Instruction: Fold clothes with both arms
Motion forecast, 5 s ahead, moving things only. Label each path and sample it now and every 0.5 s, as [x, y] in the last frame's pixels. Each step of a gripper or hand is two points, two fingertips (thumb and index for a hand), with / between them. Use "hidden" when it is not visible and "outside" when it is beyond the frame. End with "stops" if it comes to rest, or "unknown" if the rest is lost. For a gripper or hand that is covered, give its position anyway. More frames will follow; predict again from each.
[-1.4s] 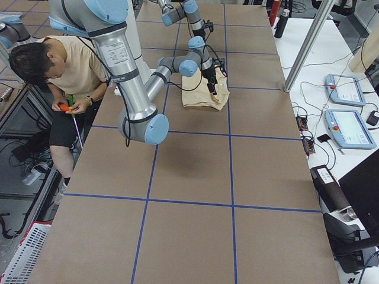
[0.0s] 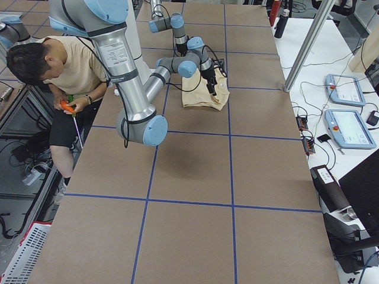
pale yellow shirt: [205, 88] [205, 88] [205, 88] [207, 87] [216, 81] [224, 75] [229, 73] stops
robot's left gripper: [187, 65]/[186, 69] [187, 66]/[186, 69] [187, 67]/[187, 67] [192, 64]/[192, 64] [214, 55]/[214, 56] [243, 58]/[243, 58] [254, 61]/[254, 61] [254, 52]/[253, 58] [245, 40]/[242, 47] stops
robot's right gripper: [216, 85]/[215, 95] [216, 85]/[215, 95] [215, 85]/[215, 95] [215, 85]/[214, 95] [214, 85]/[213, 95] [213, 84]/[212, 94] [212, 84]/[211, 94] [210, 82]/[209, 92] [213, 76]/[210, 86] [214, 75]/[210, 83] [211, 81]/[209, 86]

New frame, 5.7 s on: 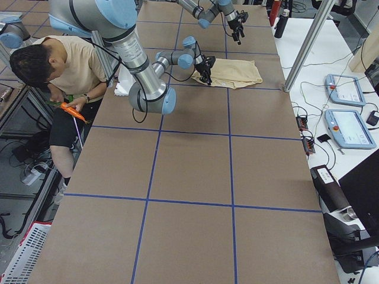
pale yellow shirt: [229, 73] [227, 76] [220, 80] [216, 82] stops
orange carrot: [73, 112] [73, 112] [72, 109] [71, 109] [69, 110] [63, 111] [59, 112] [62, 112] [65, 111] stops
hand on the left: [63, 100]/[57, 103] [63, 100]/[57, 103] [62, 101]/[57, 106] [61, 102]/[57, 107] [61, 103]/[59, 107] stops
hand on the right: [67, 105]/[75, 112] [67, 105]/[75, 112] [65, 103]/[73, 111] [65, 102]/[72, 110] [67, 104]/[72, 111] [67, 107]/[70, 112] [67, 108]/[68, 113] stops
robot's right gripper: [211, 82]/[210, 85] [209, 87]/[209, 87] [202, 91]/[202, 91] [199, 95]/[199, 95] [200, 83]/[199, 90] [198, 75]/[197, 83] [201, 70]/[204, 79] [198, 77]/[200, 86] [192, 81]/[194, 87] [193, 85]/[196, 90] [195, 89]/[198, 93]

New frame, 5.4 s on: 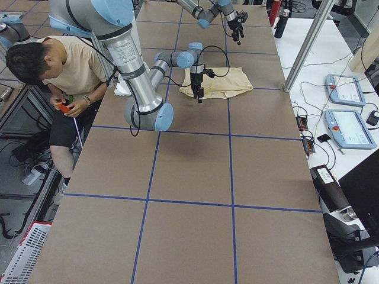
hand on the right: [67, 106]/[65, 114] [67, 105]/[64, 114] [66, 105]/[64, 113] [65, 104]/[64, 112] [65, 101]/[65, 109] [66, 99]/[66, 106] [64, 98]/[65, 105] [62, 96]/[64, 104] [62, 96]/[64, 104] [64, 98]/[65, 105] [67, 99]/[66, 107]
robot's right gripper: [195, 99]/[200, 103] [196, 91]/[201, 96] [208, 79]/[212, 86] [212, 83]/[216, 88] [212, 85]/[215, 89] [213, 87]/[213, 87] [209, 95]/[209, 95] [211, 93]/[214, 98] [222, 87]/[225, 94] [230, 93]/[233, 100] [235, 97]/[239, 103]

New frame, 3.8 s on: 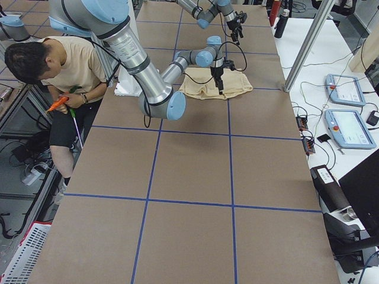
orange carrot: [58, 104] [59, 105] [60, 106] [60, 107] [61, 108] [62, 110] [63, 113] [66, 121] [68, 129] [70, 134] [71, 135]
green-handled reacher stick: [76, 123] [76, 123] [76, 123] [76, 123] [76, 123] [76, 123] [76, 123] [76, 124] [76, 124] [74, 125] [67, 130]
hand on the left: [63, 101]/[66, 112] [63, 101]/[65, 112] [64, 102]/[64, 113] [64, 102]/[63, 113] [64, 103]/[62, 113] [64, 104]/[62, 113] [65, 105]/[62, 112] [68, 104]/[66, 112] [71, 104]/[69, 112] [71, 104]/[68, 113] [60, 108]/[58, 116]
hand on the right: [61, 95]/[64, 103] [63, 97]/[65, 105] [66, 99]/[66, 106] [68, 101]/[66, 108] [68, 102]/[67, 109] [68, 103]/[67, 110] [68, 105]/[68, 113] [69, 112]/[70, 121] [69, 119]/[72, 128] [71, 124]/[73, 134] [73, 125]/[75, 135]
robot's left gripper: [242, 39]/[239, 46] [242, 39]/[238, 46] [242, 39]/[239, 46] [239, 39]/[236, 45] [219, 46]/[217, 50] [197, 60]/[196, 64] [192, 65]/[191, 68] [190, 67]/[190, 70] [188, 68]/[188, 70] stops
robot's right gripper: [217, 88]/[220, 95] [228, 90]/[231, 97] [233, 96]/[236, 103] [236, 91]/[240, 98] [218, 83]/[220, 92] [199, 81]/[200, 90] [196, 81]/[197, 90] stops

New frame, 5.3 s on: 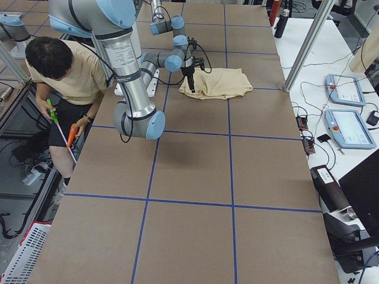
pale yellow shirt: [216, 83] [216, 83] [216, 83] [216, 83] [216, 83] [213, 83] [207, 82] [200, 81] [201, 82] [205, 84] [209, 85]
green-handled reacher stick: [62, 133] [65, 133] [68, 133] [71, 131] [73, 129] stops
hand on the left: [54, 109]/[52, 118] [59, 109]/[56, 117] [63, 109]/[59, 117] [64, 114]/[62, 121] [66, 119]/[64, 126] [67, 123]/[66, 128] [67, 123]/[66, 128] [67, 124]/[66, 128] stops
robot's left gripper: [187, 70]/[187, 70] [187, 69]/[187, 69] [187, 69]/[187, 69] [187, 69]/[187, 69] [187, 69]/[187, 69] [187, 69]/[187, 69] [187, 68]/[187, 68] [180, 59]/[180, 59] [174, 57]/[174, 57] [190, 60]/[190, 60] [209, 58]/[209, 58]
robot's right gripper: [193, 84]/[194, 93] [192, 87]/[192, 97] [193, 92]/[193, 98] [193, 93]/[193, 99] [193, 94]/[193, 98] [193, 95]/[193, 95] [193, 93]/[193, 93] [181, 88]/[181, 88] [176, 86]/[176, 86] [196, 83]/[196, 83] [211, 84]/[211, 84]

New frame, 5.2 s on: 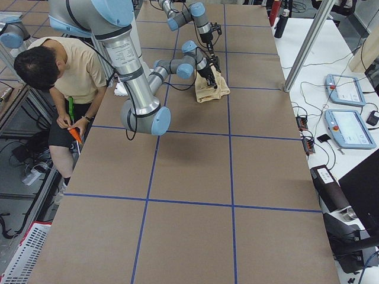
orange carrot: [75, 135] [71, 133] [70, 133] [69, 133] [55, 130] [37, 125] [19, 121] [23, 120] [26, 120] [23, 120] [21, 120]
hand on the left: [70, 123]/[67, 128] [67, 123]/[65, 128] [67, 122]/[65, 128] [67, 122]/[64, 129] [55, 120]/[54, 128] [38, 119]/[40, 127] [22, 117]/[25, 125] [24, 116]/[30, 125] [25, 115]/[33, 124] [23, 115]/[30, 123] [21, 114]/[28, 122]
robot's left gripper: [213, 59]/[213, 59] [219, 60]/[219, 61] [225, 56]/[224, 62] [231, 45]/[228, 52] stops
robot's right gripper: [216, 87]/[216, 87] [222, 91]/[222, 91] [224, 85]/[224, 91] [214, 72]/[214, 81] [207, 76]/[206, 84] [211, 80]/[210, 86] [223, 82]/[223, 86] [241, 79]/[242, 84] [233, 70]/[234, 77] [218, 78]/[218, 84] [220, 82]/[219, 88]

